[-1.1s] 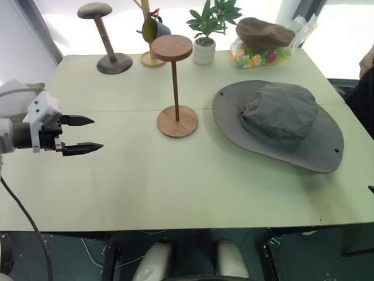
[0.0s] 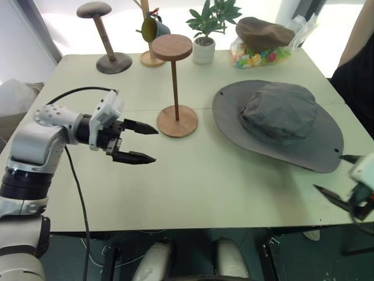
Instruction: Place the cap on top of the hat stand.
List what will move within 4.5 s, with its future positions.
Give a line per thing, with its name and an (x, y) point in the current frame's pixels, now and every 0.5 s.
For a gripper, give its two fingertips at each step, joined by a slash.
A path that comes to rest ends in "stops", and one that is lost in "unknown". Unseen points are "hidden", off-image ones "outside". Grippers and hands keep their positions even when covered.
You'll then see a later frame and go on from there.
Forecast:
gray wide-brimmed hat: (278, 124) (278, 124) (276, 118) (281, 75) (251, 14) (188, 25) (164, 60) (152, 84) (153, 86) (154, 86)
left gripper: (158, 132)/(156, 160) (170, 132)/(166, 162) (172, 130)/(170, 160) (161, 114)/(162, 142) (119, 87)/(128, 108) (74, 77)/(87, 95) (57, 78)/(71, 96) (41, 81)/(58, 102) (48, 74)/(64, 97) (51, 68)/(67, 91)
right gripper: (340, 157)/(313, 185) (303, 149)/(279, 161) (287, 142)/(282, 145) (296, 95)/(295, 97) (272, 30)/(271, 32) (211, 41)/(211, 44) (206, 77)/(206, 80) (207, 99)/(207, 105) (220, 96)/(221, 112) (244, 94)/(244, 121)

